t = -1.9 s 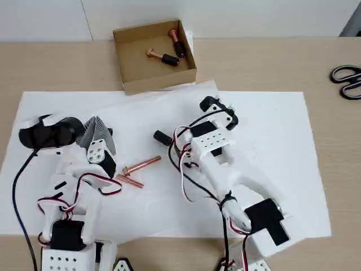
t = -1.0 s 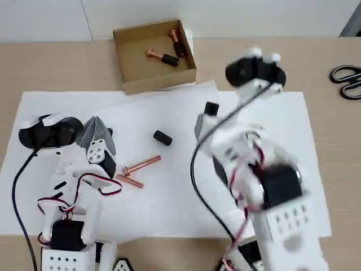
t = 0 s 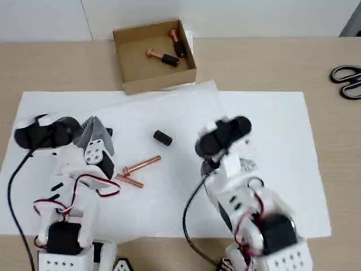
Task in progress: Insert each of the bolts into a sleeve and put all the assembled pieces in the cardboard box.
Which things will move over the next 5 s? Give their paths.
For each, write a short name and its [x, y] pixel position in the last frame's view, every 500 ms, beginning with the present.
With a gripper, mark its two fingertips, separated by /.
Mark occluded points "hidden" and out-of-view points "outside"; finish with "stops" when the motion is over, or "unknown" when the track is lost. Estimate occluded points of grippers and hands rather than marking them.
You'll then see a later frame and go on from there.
black sleeve: [207, 168] [212, 159] [218, 150] [221, 145] [221, 145] [221, 145] [220, 147] [220, 147] [227, 146] [219, 147] [214, 149]
copper bolt: hidden hidden hidden [79, 163] [79, 163] [79, 163] [79, 163] [82, 162] [87, 155] [111, 125] [122, 107]
left gripper: [91, 116]/[95, 116] [74, 124]/[77, 123] [56, 131]/[60, 129] [54, 146]/[59, 145] [66, 161]/[78, 153] [68, 165]/[92, 143] [69, 168]/[89, 148] [73, 164]/[89, 150] [78, 153]/[86, 147] [104, 122]/[110, 117] [113, 101]/[121, 96]
right gripper: [203, 167]/[216, 164] [207, 160]/[221, 157] [211, 153]/[225, 149] [214, 149]/[228, 145] [214, 149]/[228, 145] [214, 150]/[228, 145] [214, 153]/[227, 147] [214, 153]/[227, 147] [220, 151]/[234, 145] [213, 153]/[226, 147] [207, 154]/[221, 148]

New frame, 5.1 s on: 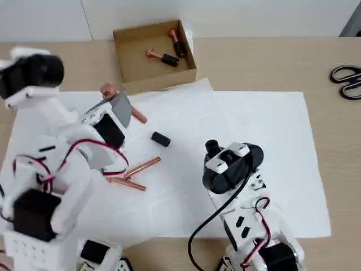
black sleeve: [213, 149] [208, 148] [203, 146] [198, 135] [184, 133] [179, 134] [179, 134] [179, 134] hidden hidden hidden
copper bolt: [124, 104] [167, 103] [153, 107] [144, 123] [156, 115] [164, 120] [164, 127] [172, 129] [182, 124] [182, 127] [179, 131]
left gripper: [113, 98]/[122, 92] [157, 98]/[168, 93] [141, 102]/[153, 97] [131, 118]/[145, 114] [144, 110]/[159, 108] [154, 114]/[168, 114] [155, 123]/[168, 125] [166, 125]/[177, 129] [179, 119]/[190, 125] [176, 115]/[196, 126] [166, 107]/[205, 132]
right gripper: [206, 155]/[221, 148] [202, 153]/[216, 146] [197, 151]/[210, 143] [190, 138]/[205, 130] [177, 136]/[190, 126] [171, 137]/[185, 126] [171, 137]/[185, 126] [173, 137]/[187, 126] [176, 136]/[190, 126] [176, 136]/[190, 126] [173, 137]/[187, 126]

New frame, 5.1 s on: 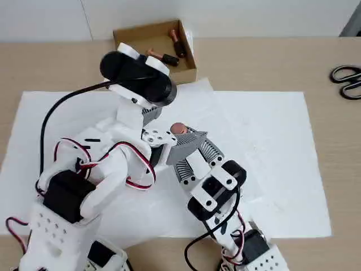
copper bolt: [179, 132] [190, 127] [213, 112] hidden hidden hidden hidden hidden hidden hidden hidden
copper bolt with black sleeve: [164, 57] [164, 57] [164, 57] [164, 57] [164, 57] hidden hidden hidden hidden hidden [170, 51]
left gripper: [164, 105]/[207, 133] [103, 109]/[122, 118] [89, 121]/[94, 121] [102, 127]/[105, 128] stops
right gripper: [172, 137]/[186, 126] [182, 131]/[198, 122] [204, 114]/[221, 107] [192, 77]/[206, 73] [177, 60]/[188, 55] [163, 61]/[173, 54] [155, 68]/[165, 52] [152, 72]/[163, 45] [152, 72]/[161, 38] [139, 55]/[159, 28] [149, 89]/[159, 85]

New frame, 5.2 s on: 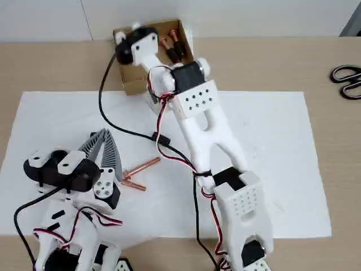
black sleeve: [161, 139] [161, 139] [161, 139] [161, 139] hidden hidden hidden [233, 112] hidden [260, 139] [265, 140]
left gripper: [104, 128]/[108, 129] [104, 128]/[108, 129] [104, 128]/[108, 129] [104, 128]/[108, 129] [104, 128]/[108, 129] [105, 128]/[108, 129] [105, 128]/[109, 129] [106, 131]/[110, 132] [107, 144]/[111, 144] [97, 138]/[101, 137] [94, 125]/[98, 125]
right gripper: [153, 103]/[159, 107] [148, 121]/[156, 133] [157, 129]/[165, 147] [161, 130]/[161, 148] [162, 134]/[157, 146] [160, 126]/[155, 138] [191, 86]/[191, 97] [215, 110]/[226, 110] [232, 133]/[247, 130] [246, 143]/[261, 140] [257, 144]/[272, 141]

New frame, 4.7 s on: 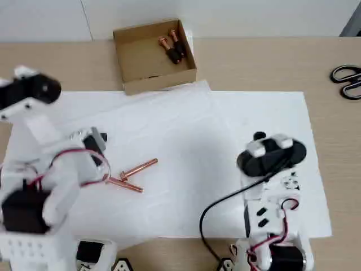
black sleeve: [260, 139] [268, 140] stops
left gripper: [90, 129]/[95, 128] [96, 123]/[100, 123] [107, 136]/[112, 138] [118, 150]/[123, 153] [124, 160]/[131, 168] [126, 167]/[136, 182] [127, 166]/[139, 185] [129, 162]/[140, 180] [128, 157]/[139, 174] [129, 160]/[138, 177] [131, 163]/[137, 175]
right gripper: [252, 143]/[267, 141] [261, 144]/[275, 141] stops

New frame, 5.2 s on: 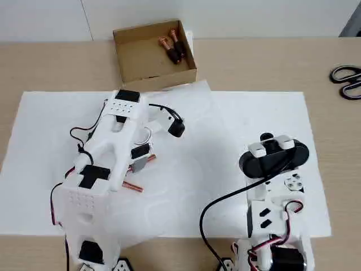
copper bolt: [138, 165] [142, 146] [149, 140] [153, 128] [159, 136] [166, 145] [167, 146] [167, 146] [167, 146] [168, 144] [169, 142]
copper bolt: [123, 183] [124, 178] [124, 178] [124, 178] [124, 178] [124, 178] [124, 178] [124, 178] [124, 178] [124, 175] [124, 172]
thin white paper sheet: [151, 165] [153, 161] [153, 161] [153, 161] [153, 161] [153, 161] [153, 161] [153, 161] [153, 161] [154, 159] [154, 156]
left gripper: [132, 164]/[135, 172] [136, 145]/[140, 153] [141, 137]/[140, 146] [145, 124]/[144, 134] [150, 131]/[148, 141] [154, 139]/[152, 148] [170, 121]/[177, 134] [151, 129]/[166, 124] [157, 146]/[165, 142] [157, 149]/[166, 136] [156, 152]/[168, 130]

